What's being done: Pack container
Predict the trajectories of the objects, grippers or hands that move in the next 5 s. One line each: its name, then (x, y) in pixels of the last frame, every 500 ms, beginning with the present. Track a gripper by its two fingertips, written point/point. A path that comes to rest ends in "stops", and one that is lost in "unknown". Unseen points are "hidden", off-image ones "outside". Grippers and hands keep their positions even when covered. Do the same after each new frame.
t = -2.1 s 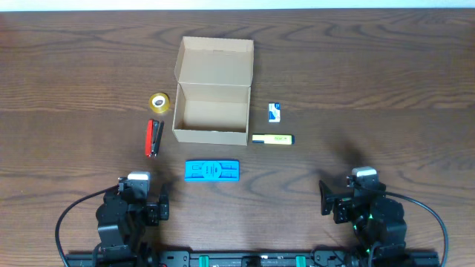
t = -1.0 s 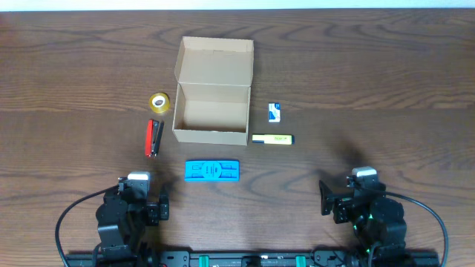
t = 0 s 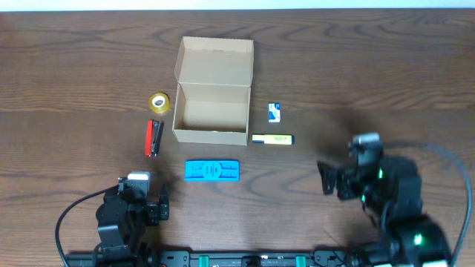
small blue and white staples box: (275, 113) (275, 113) (275, 113) (275, 113) (275, 113) (277, 112) (280, 114) hidden hidden hidden (229, 119)
robot's right gripper: (319, 162)/(357, 154) (294, 107)/(331, 104) (264, 101)/(299, 100) (263, 101)/(297, 101) (264, 112)/(294, 112) (274, 113)/(285, 113) (277, 113)/(282, 113) (279, 97)/(285, 97) (223, 100)/(233, 96) (220, 114)/(233, 107) (212, 105)/(232, 93)

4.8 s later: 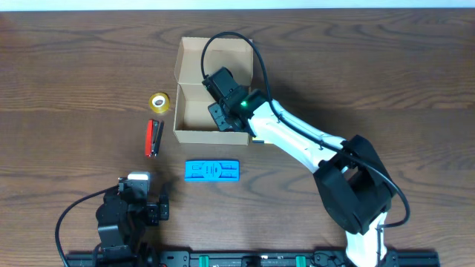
yellow highlighter: (273, 139) (273, 139) (273, 139) (273, 139) (273, 140) (272, 142) (273, 144) (276, 142) (269, 112) (230, 92) (218, 109)
robot's right gripper: (217, 112)/(233, 103) (236, 106)/(269, 85) (272, 152)/(292, 128) (272, 153)/(292, 125) (271, 157)/(289, 131) (277, 152)/(284, 141) (281, 155)/(286, 149) (284, 156)/(287, 152) (277, 121)/(281, 116) (229, 100)/(233, 96) (227, 119)/(233, 111)

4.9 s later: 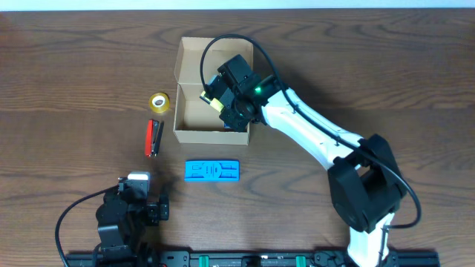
yellow highlighter: (218, 107) (217, 116) (216, 125) (216, 125) hidden hidden (216, 125) hidden hidden (216, 125) (216, 126)
blue rectangular plastic case: (212, 171) (212, 171) (212, 171) (212, 171) (212, 171) (212, 171) (212, 171) (205, 162) (196, 142) (198, 112) (212, 107)
robot's right gripper: (228, 118)/(232, 112) (217, 108)/(227, 94) (220, 150)/(228, 122) (226, 190)/(226, 158) (219, 191)/(218, 159) (216, 188)/(215, 156) (218, 186)/(218, 161) (220, 182)/(221, 166) (200, 154)/(202, 137) (212, 100)/(218, 83) (216, 118)/(222, 103)

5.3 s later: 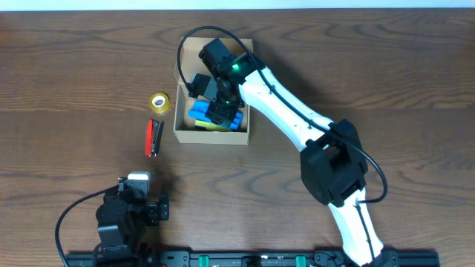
robot's left gripper: (127, 183)/(164, 186) (127, 183)/(164, 186) (127, 183)/(164, 186) (127, 183)/(164, 186) (127, 183)/(164, 186) (127, 183)/(164, 186) (128, 185)/(164, 188) (114, 152)/(154, 156) (125, 130)/(160, 132) (134, 140)/(166, 139) (131, 132)/(162, 130)
robot's right gripper: (214, 122)/(224, 101) (211, 119)/(226, 88) (264, 106)/(291, 69) (315, 168)/(354, 149) (318, 192)/(355, 181) (321, 191)/(359, 181) stops

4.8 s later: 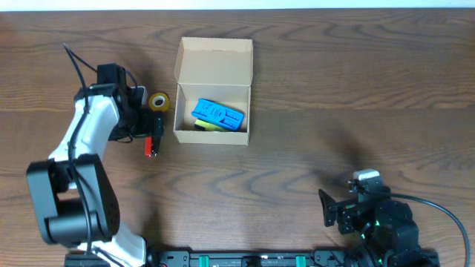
red and black stapler: (154, 138) (154, 138) (153, 138) (149, 132) (152, 99) (185, 91) (209, 104) (207, 113) (200, 117) (193, 121) (193, 121)
robot's left gripper: (130, 133)/(162, 131) (131, 136)/(162, 135) (137, 141)/(159, 140) (145, 137)/(153, 136) (133, 99)/(142, 99) (195, 77)/(203, 79) (211, 105)/(218, 108) (209, 110)/(220, 115) (203, 107)/(226, 116) (144, 78)/(180, 68) (127, 104)/(154, 84)

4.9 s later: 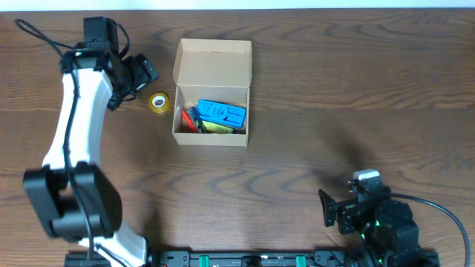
yellow tape roll: (159, 102) (159, 102) (157, 106) (152, 107) (165, 97) (202, 90) (221, 111) (218, 114) stops
robot's left gripper: (124, 98)/(153, 78) (137, 119)/(158, 96) (142, 127)/(159, 104) (150, 118)/(152, 115) (134, 84)/(136, 81) (198, 95)/(201, 93) (212, 113)/(221, 110) (203, 114)/(233, 103) (185, 101)/(221, 88) (181, 111)/(217, 97) (174, 120)/(211, 107)
robot's right gripper: (321, 191)/(359, 182) (321, 191)/(359, 182) (321, 191)/(359, 182) (321, 191)/(359, 182) (321, 192)/(359, 182) (321, 192)/(359, 182) (321, 192)/(359, 182) (321, 192)/(359, 182) (321, 192)/(359, 182) (321, 191)/(359, 181) (315, 167)/(354, 157)

